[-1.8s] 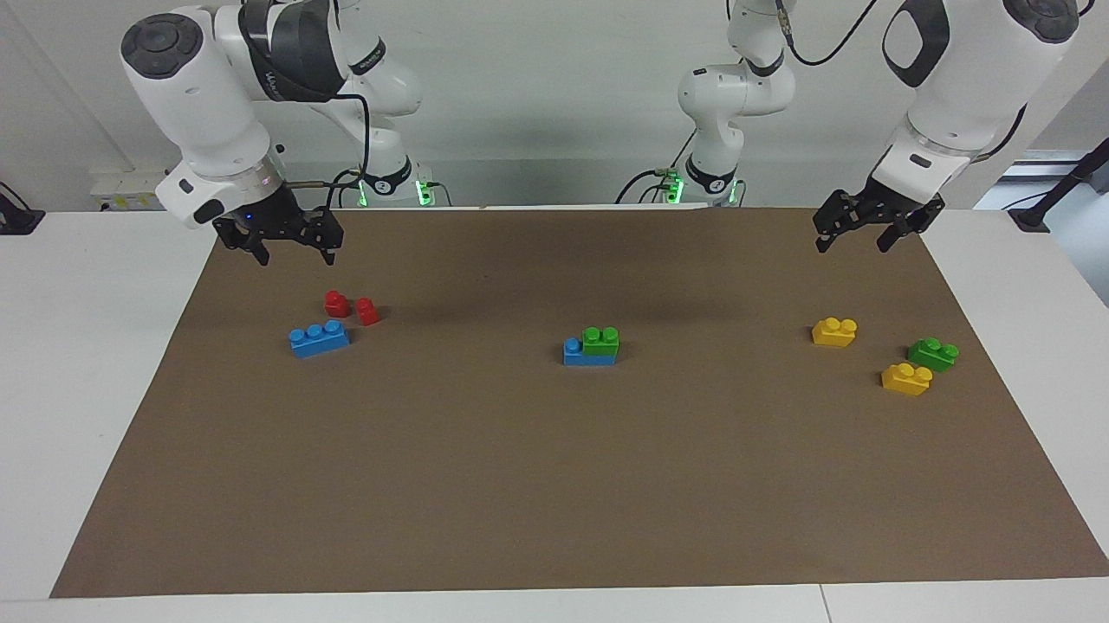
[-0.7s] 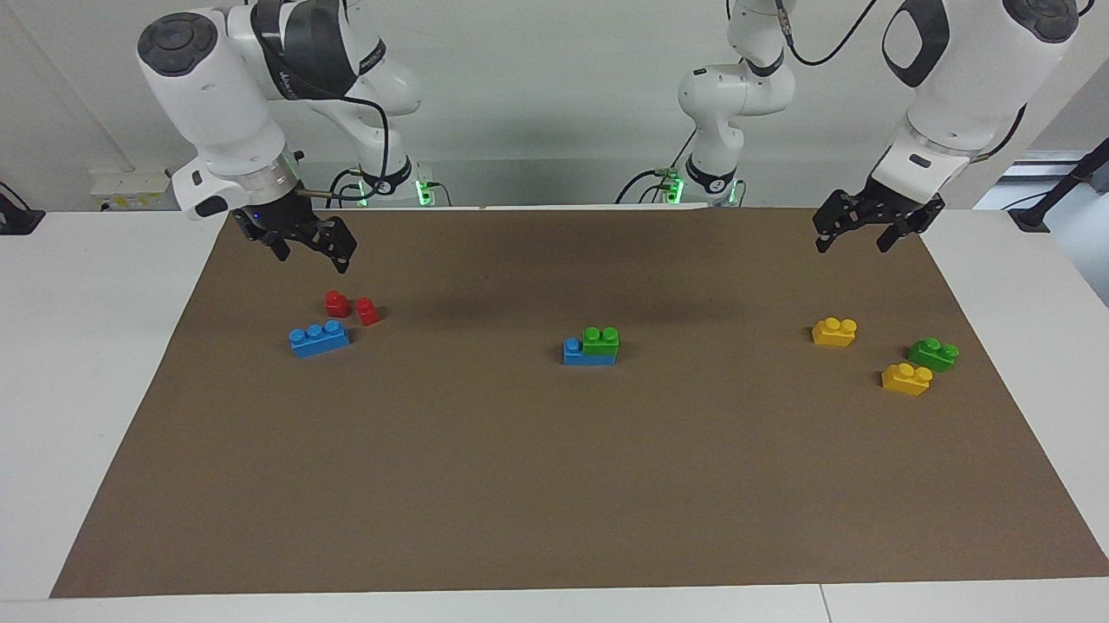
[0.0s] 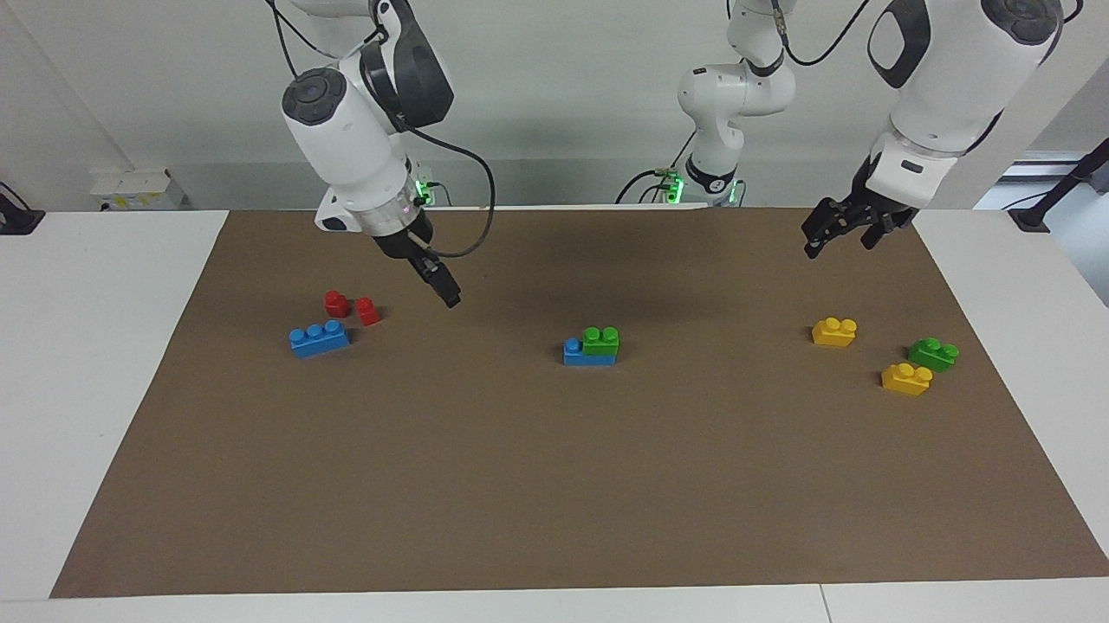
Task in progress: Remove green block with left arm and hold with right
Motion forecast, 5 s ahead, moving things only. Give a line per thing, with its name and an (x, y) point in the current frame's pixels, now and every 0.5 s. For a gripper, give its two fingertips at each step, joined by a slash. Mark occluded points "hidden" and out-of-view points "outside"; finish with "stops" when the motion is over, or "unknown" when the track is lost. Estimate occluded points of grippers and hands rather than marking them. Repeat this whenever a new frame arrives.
green block: (600, 341) (600, 341) (600, 341) (600, 341) (600, 341) (600, 341) (598, 340) (596, 339) (594, 339) (605, 336) (646, 334)
long blue block: (589, 353) (589, 353) (589, 353) (589, 353) (589, 353) (589, 353) (588, 352) (586, 352) (586, 353) (587, 354) (561, 362)
robot's left gripper: (814, 253)/(867, 244) (765, 268)/(802, 242) (703, 278)/(710, 243) (646, 287)/(641, 251) (613, 321)/(603, 285) (612, 338)/(601, 302) (609, 352)/(598, 316) (610, 357)/(600, 323) (605, 350)/(602, 337) (608, 348)/(605, 335) (662, 343)/(657, 330)
robot's right gripper: (424, 271)/(452, 303) (500, 279)/(519, 314) (521, 294)/(531, 332) (551, 314)/(557, 353) (558, 323)/(563, 361) (565, 329)/(571, 364) (567, 344)/(570, 359) (565, 346)/(567, 360) stops

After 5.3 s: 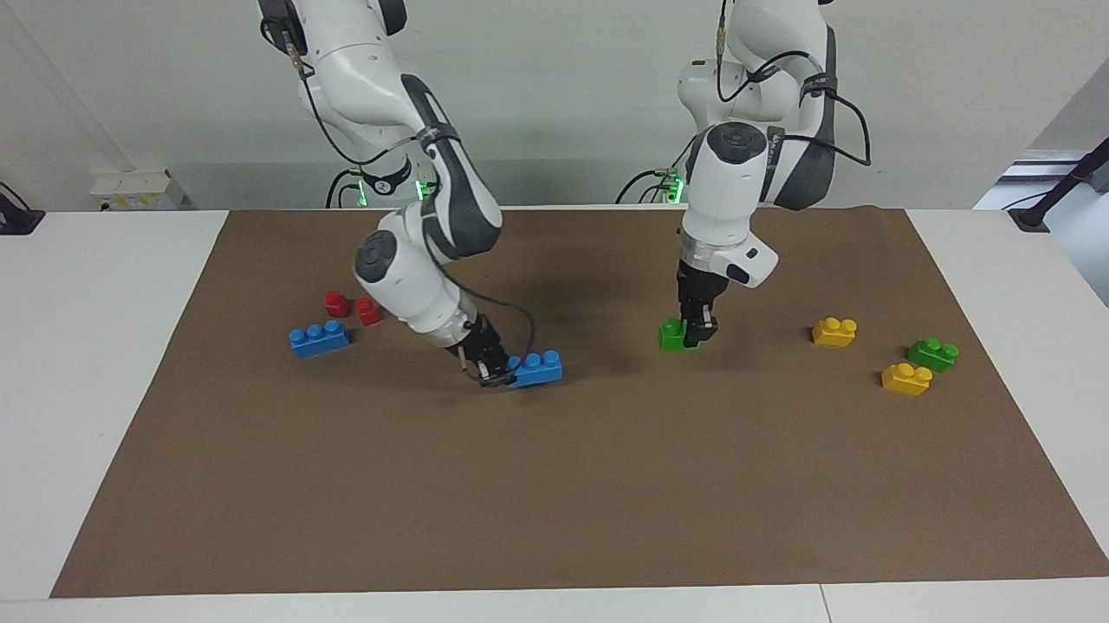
green block: (677, 336) (764, 346) (819, 358) (837, 389) (849, 407) stops
long blue block: (534, 369) (396, 379) (360, 378) stops
robot's left gripper: (690, 346)/(686, 332) (778, 359)/(773, 344) (837, 370)/(833, 355) (852, 402)/(849, 386) (865, 419)/(863, 404) (868, 426)/(867, 396) (884, 407)/(893, 371) (877, 344)/(912, 320) (870, 275)/(919, 261) (853, 256)/(908, 249) (849, 250)/(906, 246)
robot's right gripper: (511, 366)/(514, 381) (369, 380)/(370, 396) (334, 376)/(334, 391) (339, 375)/(339, 391) (334, 362)/(334, 403) (321, 335)/(330, 374) (300, 257)/(349, 269) (272, 246)/(332, 246) stops

